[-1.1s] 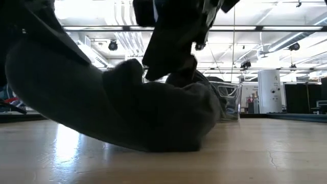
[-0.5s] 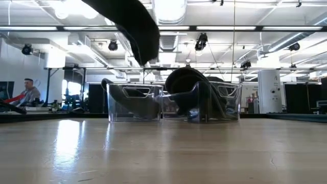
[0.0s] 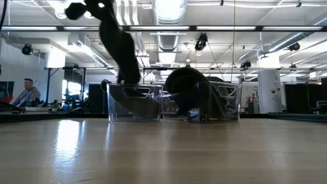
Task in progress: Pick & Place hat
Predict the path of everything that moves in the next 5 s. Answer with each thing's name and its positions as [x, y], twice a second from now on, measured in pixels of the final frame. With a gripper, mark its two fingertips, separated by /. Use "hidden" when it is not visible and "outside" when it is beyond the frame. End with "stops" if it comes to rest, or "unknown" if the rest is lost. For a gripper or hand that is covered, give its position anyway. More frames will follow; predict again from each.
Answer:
dark gray baseball cap: [121, 52] [132, 82] [131, 96] [129, 92] [125, 92] stops
clear plastic bin: [135, 103] [135, 103] [129, 103] stops
robot's left gripper: [116, 29]/[116, 28] [132, 66]/[132, 66] [134, 92]/[135, 91] [121, 67]/[124, 65] [111, 18]/[115, 9] outside outside outside outside outside outside
robot's right gripper: outside outside outside/[185, 1] outside/[184, 3] outside outside outside/[249, 0] [266, 42]/[265, 48] [279, 93]/[277, 95] [273, 75]/[272, 78] [270, 62]/[268, 66]

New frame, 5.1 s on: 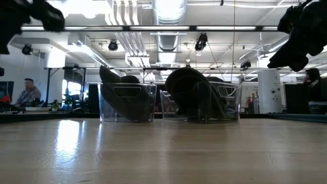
robot's left gripper: outside [83, 50]/[79, 44] stops
robot's right gripper: [270, 62]/[268, 66] [271, 64]/[269, 68] [271, 64]/[269, 68] [271, 64]/[269, 68] [266, 35]/[263, 41] [279, 18]/[270, 24] [270, 38]/[263, 42] stops

